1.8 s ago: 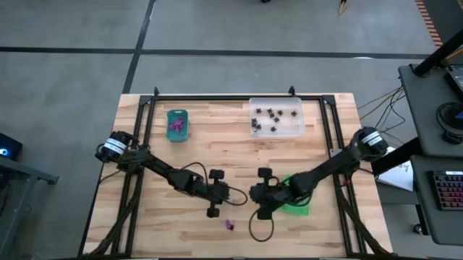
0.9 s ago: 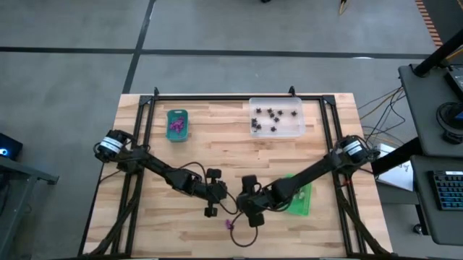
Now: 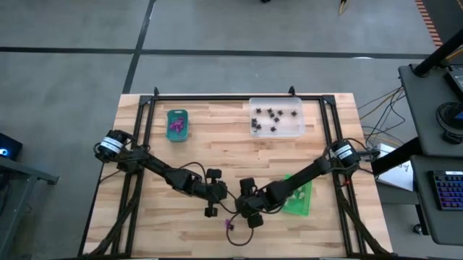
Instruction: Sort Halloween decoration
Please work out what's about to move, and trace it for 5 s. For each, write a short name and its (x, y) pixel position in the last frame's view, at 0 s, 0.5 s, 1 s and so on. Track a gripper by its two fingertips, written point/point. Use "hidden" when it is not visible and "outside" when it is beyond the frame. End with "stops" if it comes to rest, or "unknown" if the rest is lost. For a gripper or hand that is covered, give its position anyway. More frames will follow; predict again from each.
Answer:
robot's left gripper: (226, 195)/(226, 197) (226, 195)/(226, 197) (227, 195)/(227, 197) (225, 195)/(225, 197) (220, 189)/(220, 191) stops
robot's right gripper: (241, 208)/(239, 197) (241, 207)/(239, 200) (240, 206)/(239, 201) (240, 204)/(238, 199) (239, 207)/(234, 200) (240, 209)/(235, 202) (239, 207)/(235, 202) (238, 206)/(236, 204) (239, 203)/(238, 200) (247, 195)/(246, 192) (253, 193)/(252, 191)

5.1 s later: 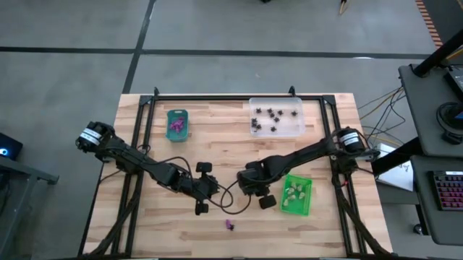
robot's left gripper: (219, 189)/(219, 191) (219, 189)/(219, 191) (220, 188)/(220, 190) (229, 190)/(229, 192) (244, 195)/(244, 197) (256, 197)/(256, 202) (267, 204)/(266, 213) (263, 200)/(262, 209) (266, 202)/(265, 211) (266, 200)/(265, 208) (263, 197)/(263, 205)
robot's right gripper: (255, 192)/(254, 190) (279, 185)/(279, 182) (299, 180)/(299, 176) (288, 184)/(289, 177) (280, 185)/(281, 177) stops

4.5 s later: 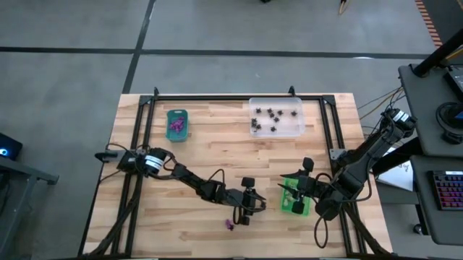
black toy spider: (263, 204) (263, 204) (263, 204) (263, 204) (264, 204) (264, 203) (264, 201) (265, 183) (265, 146) (263, 123) (264, 125)
robot's left gripper: (266, 200)/(265, 208) (263, 197)/(263, 205) (263, 198)/(263, 204) (263, 200)/(263, 202) (263, 200)/(263, 201) (264, 201)/(264, 201) (265, 198)/(265, 198) (263, 192)/(263, 192) (262, 150)/(262, 150) (258, 114)/(258, 114) (257, 114)/(257, 115)

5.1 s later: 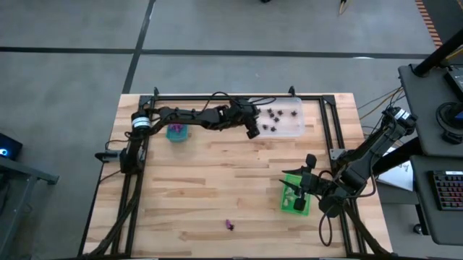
robot's left gripper: (256, 114)/(257, 116) (258, 124)/(259, 128) (245, 149)/(245, 153) (231, 188)/(229, 191) (220, 215)/(219, 217) (227, 218)/(224, 223) (228, 216)/(222, 225) (230, 218)/(224, 226) (230, 221)/(226, 225) (229, 220)/(228, 221) (228, 216)/(228, 217)

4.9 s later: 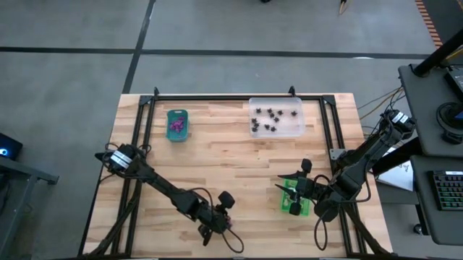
purple toy bat: (229, 223) hidden hidden hidden hidden (178, 126) (177, 126) hidden hidden (177, 125) (177, 125)
robot's left gripper: (229, 218)/(229, 218) (223, 204)/(223, 204) (203, 151)/(203, 151) (180, 117)/(180, 117) (176, 118)/(176, 118) (171, 115)/(174, 119) (188, 119)/(192, 123) (212, 150)/(213, 157) (225, 193)/(224, 201) (229, 207)/(227, 217) (231, 212)/(229, 222)
robot's right gripper: (276, 184)/(278, 177) (276, 184)/(278, 177) (276, 184)/(278, 177) (276, 184)/(278, 177) (276, 184)/(278, 177) (276, 184)/(278, 177) (273, 180)/(275, 173) (271, 182)/(273, 176) (271, 185)/(273, 178) (271, 189)/(273, 182) (270, 198)/(271, 191)

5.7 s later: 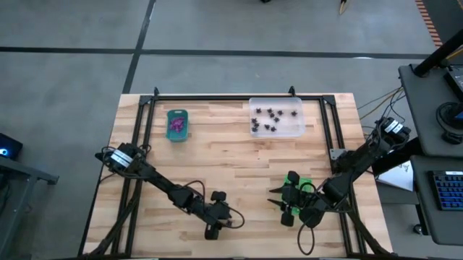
robot's right gripper: (268, 199)/(269, 192) (268, 199)/(269, 192) (268, 199)/(269, 193) (268, 200)/(269, 193) (264, 204)/(265, 197) (251, 214)/(251, 207) (240, 221)/(239, 213) (238, 229)/(237, 221) (235, 224)/(234, 217) (232, 223)/(230, 217) (231, 219)/(230, 218)

